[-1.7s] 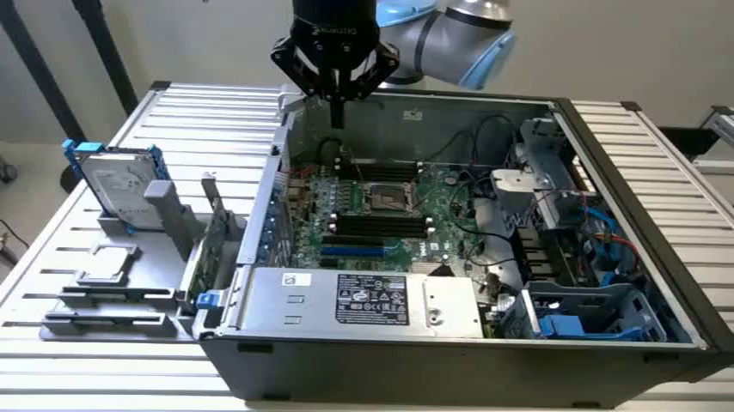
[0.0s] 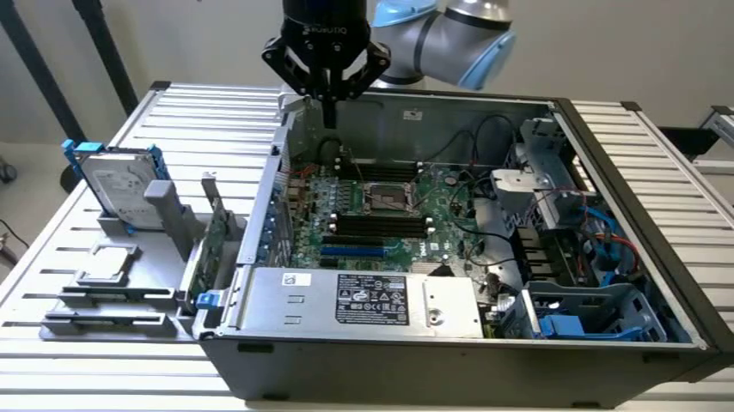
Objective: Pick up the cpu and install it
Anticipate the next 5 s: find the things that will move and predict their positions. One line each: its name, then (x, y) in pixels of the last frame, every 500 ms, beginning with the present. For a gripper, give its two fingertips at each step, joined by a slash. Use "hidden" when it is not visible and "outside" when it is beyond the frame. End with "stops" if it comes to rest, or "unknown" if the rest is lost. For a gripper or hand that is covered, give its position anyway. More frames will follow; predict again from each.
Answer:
gripper: (329, 125)/(328, 125) (309, 124)/(309, 124) (290, 124)/(290, 124) (271, 123)/(270, 123) (251, 123)/(251, 123) (231, 122)/(231, 122) (212, 122)/(211, 122) (192, 122)/(191, 122) (171, 124)/(171, 124) (151, 126)/(151, 126) (131, 128)/(131, 128)

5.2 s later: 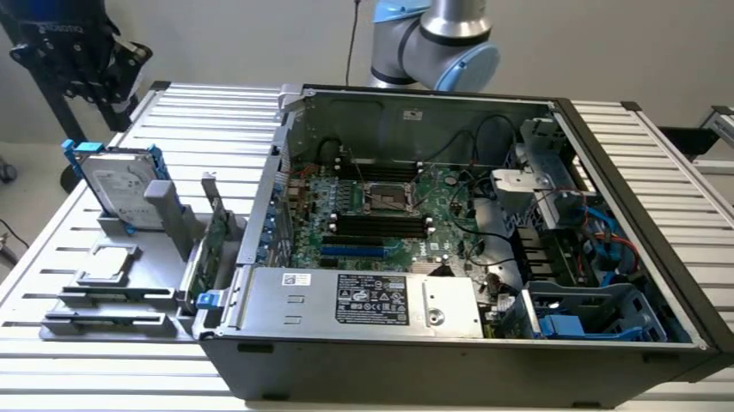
gripper: (124, 130)/(123, 130) (104, 132)/(104, 132) (85, 135)/(84, 135) (66, 138)/(65, 138) (54, 139)/(54, 139) (54, 139)/(54, 139) (54, 139)/(54, 139) (56, 139)/(52, 139) (66, 140)/(41, 139) (66, 146)/(31, 143) (63, 155)/(24, 152)

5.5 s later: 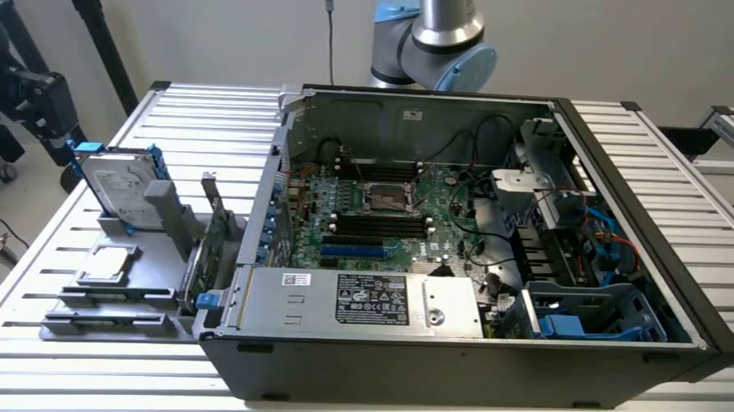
gripper: (69, 163)/(23, 160) (75, 172)/(30, 168) (78, 181)/(33, 178) (81, 190)/(37, 186) (85, 194)/(41, 191) (88, 201)/(44, 198) (91, 207)/(47, 205) (95, 212)/(51, 211) (99, 217)/(54, 216) (102, 221)/(58, 222) (106, 226)/(63, 226)

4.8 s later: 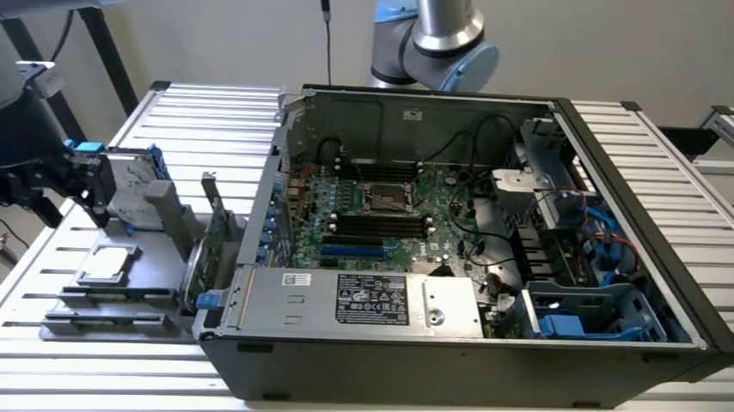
gripper: (104, 224)/(61, 225) (108, 229)/(65, 229) (112, 233)/(69, 234) (115, 238)/(73, 238) (118, 242)/(77, 243) (120, 247)/(80, 247) (123, 252)/(84, 251) (122, 253)/(83, 251) stops

